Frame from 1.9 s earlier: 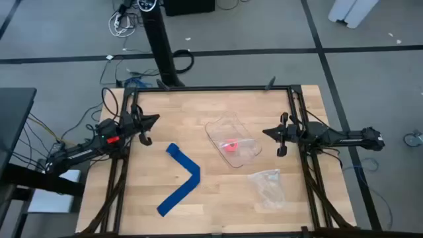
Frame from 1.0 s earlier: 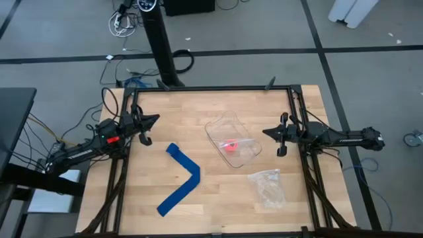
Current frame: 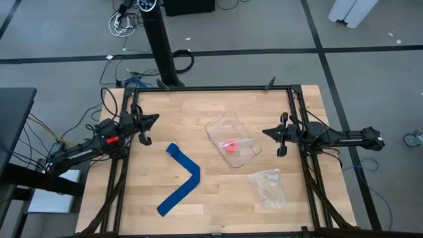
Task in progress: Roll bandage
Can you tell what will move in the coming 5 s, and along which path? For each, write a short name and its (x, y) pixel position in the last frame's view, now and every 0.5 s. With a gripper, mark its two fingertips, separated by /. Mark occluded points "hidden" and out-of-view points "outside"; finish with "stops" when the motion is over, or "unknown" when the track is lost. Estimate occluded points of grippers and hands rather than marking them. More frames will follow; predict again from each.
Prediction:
clear plastic container: (233, 139) (233, 139) (233, 139) (233, 139) (233, 139) (233, 139) (233, 140) (232, 140) (224, 132) (227, 112) (228, 111)
bagged pink bandage roll: (232, 145) (232, 145) (232, 145) (232, 145) (232, 145) (232, 145) (232, 145) (230, 144) (222, 139) (229, 117) (229, 116)
robot's left gripper: (159, 115)/(160, 116) (155, 113)/(155, 113) (155, 113)/(155, 113) (155, 113)/(155, 113) (177, 116)/(177, 117) (205, 115)/(207, 120) (217, 115)/(219, 121) (218, 118)/(220, 123) (215, 110)/(215, 110) (206, 98)/(206, 98) (203, 95)/(206, 97)

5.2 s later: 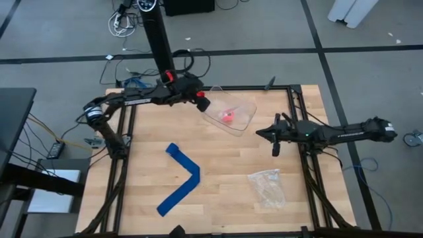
clear plastic container: (228, 111) (228, 111) (226, 106) (224, 98) stops
bagged pink bandage roll: (229, 116) (229, 114) (228, 109) (225, 99) stops
robot's left gripper: (200, 90)/(204, 94) (203, 102)/(205, 107) (199, 114)/(201, 120) (198, 120)/(200, 125) (200, 130)/(201, 136) (201, 153)/(200, 159) (196, 172)/(194, 179) (187, 178)/(186, 185) (181, 180)/(181, 180) (168, 186)/(169, 189) (158, 204)/(161, 209)
robot's right gripper: (255, 133)/(255, 133) (240, 140)/(240, 140) (242, 123)/(242, 123) (246, 107)/(246, 107) (244, 113)/(244, 113) (234, 142)/(234, 142) (232, 162)/(232, 160) (233, 165)/(233, 164) stops

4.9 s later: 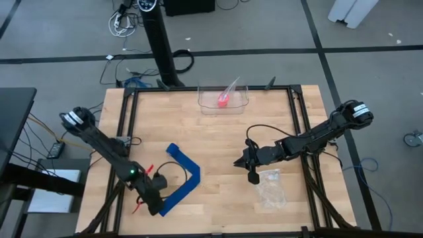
blue bandage: (184, 178) (184, 178) (184, 178) (185, 175) (188, 168) (194, 165) (201, 164) (206, 162) (208, 160) stops
robot's left gripper: (157, 202)/(160, 207) (157, 208)/(160, 213) (160, 207)/(160, 207) (173, 201)/(173, 201) (202, 177)/(202, 177) (224, 168)/(224, 168) (242, 160)/(242, 160) (245, 157)/(245, 157) (249, 152)/(249, 154) (245, 151)/(245, 152) (228, 158)/(228, 158)
robot's right gripper: (234, 166)/(234, 164) (234, 166)/(234, 164) (234, 165)/(234, 164) (233, 166)/(233, 164) (233, 164)/(233, 162) (241, 149)/(241, 147) (245, 145)/(245, 143) (249, 144)/(249, 142) (250, 143)/(251, 141) (250, 148)/(251, 146) (244, 162)/(244, 162)

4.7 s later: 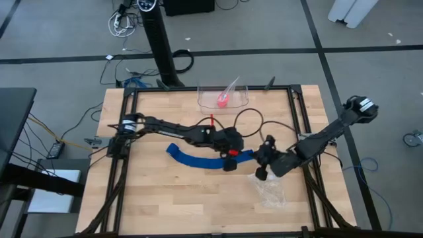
robot's left gripper: (242, 154)/(242, 154) (217, 162)/(217, 162) (198, 173)/(198, 173) (188, 172)/(188, 172) (174, 168)/(174, 168) (170, 162)/(172, 162) (170, 155)/(173, 155) (179, 155)/(181, 156) (183, 159)/(185, 161) (179, 157)/(180, 158) (186, 154)/(187, 156)
robot's right gripper: (248, 155)/(248, 155) (243, 159)/(243, 159) (245, 153)/(245, 153) (249, 157)/(249, 156) (247, 159)/(248, 158) (243, 158)/(243, 156) (242, 158)/(242, 156) (241, 158)/(242, 156) (239, 156)/(240, 155) stops

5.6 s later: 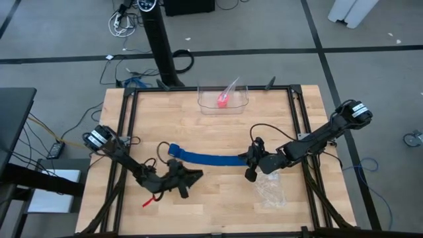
blue bandage: (210, 159) (210, 159) (210, 159) (210, 159) (210, 159) (209, 158) (208, 157) (206, 157) (209, 162) (212, 167) (214, 170)
robot's left gripper: (203, 172)/(204, 174) (203, 170)/(203, 172) (179, 166)/(179, 166) (170, 160)/(170, 160) (165, 158)/(169, 162) (166, 149)/(172, 154) (172, 142)/(174, 143) (179, 141)/(179, 142) (201, 157)/(201, 158) (208, 160)/(209, 162) (208, 161)/(208, 162)
robot's right gripper: (238, 158)/(238, 156) (238, 158)/(238, 157) (237, 159)/(238, 157) (237, 159)/(238, 158) (237, 159)/(238, 157) (237, 159)/(237, 157) (236, 159)/(236, 157) (226, 155)/(226, 154) (224, 153)/(224, 153) (217, 164)/(217, 164) (214, 165)/(214, 164)

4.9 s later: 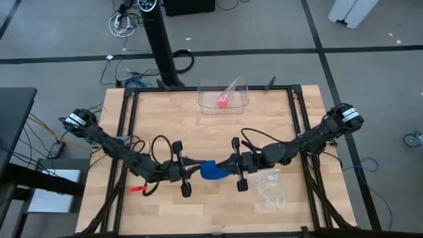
blue bandage: (214, 171) (215, 169) (215, 168) (214, 169) (215, 166) (215, 165) (215, 167) (216, 168) (216, 168) (212, 165) (206, 162)
robot's left gripper: (208, 161)/(208, 162) (208, 158)/(209, 159) (206, 152)/(208, 157) (206, 153)/(207, 157) (208, 149)/(211, 154) (207, 149)/(209, 155) (203, 152)/(205, 157) (203, 154)/(205, 159) (208, 155)/(209, 159) (195, 147)/(195, 148) (184, 143)/(185, 144)
robot's right gripper: (214, 165)/(214, 165) (214, 164)/(214, 164) (213, 163)/(213, 163) (212, 165)/(212, 164) (211, 160)/(211, 160) (212, 158)/(212, 158) (212, 159)/(212, 159) (213, 160)/(213, 160) (213, 160)/(213, 160) (220, 157)/(220, 153) (232, 169)/(232, 166)

